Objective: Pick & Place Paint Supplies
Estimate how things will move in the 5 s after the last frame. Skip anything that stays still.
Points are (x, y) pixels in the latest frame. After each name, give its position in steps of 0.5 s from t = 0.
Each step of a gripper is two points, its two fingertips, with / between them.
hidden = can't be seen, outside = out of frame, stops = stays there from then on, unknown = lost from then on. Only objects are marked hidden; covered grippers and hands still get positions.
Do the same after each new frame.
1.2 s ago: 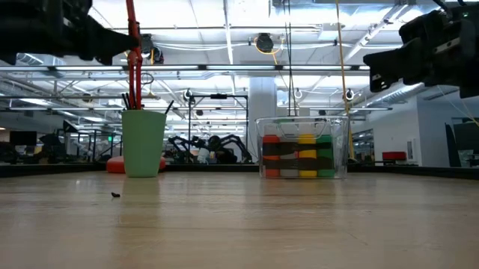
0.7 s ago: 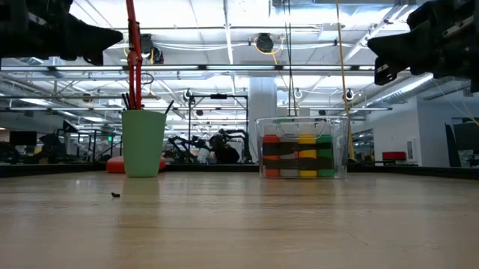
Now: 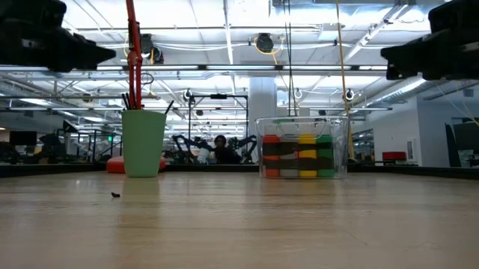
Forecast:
robot's left gripper: (115, 53)/(115, 53) (117, 77)/(117, 77) stops
robot's right gripper: (386, 59)/(386, 59) (380, 73)/(380, 73) (375, 70)/(375, 70) (374, 64)/(374, 64) (367, 68)/(367, 68) stops

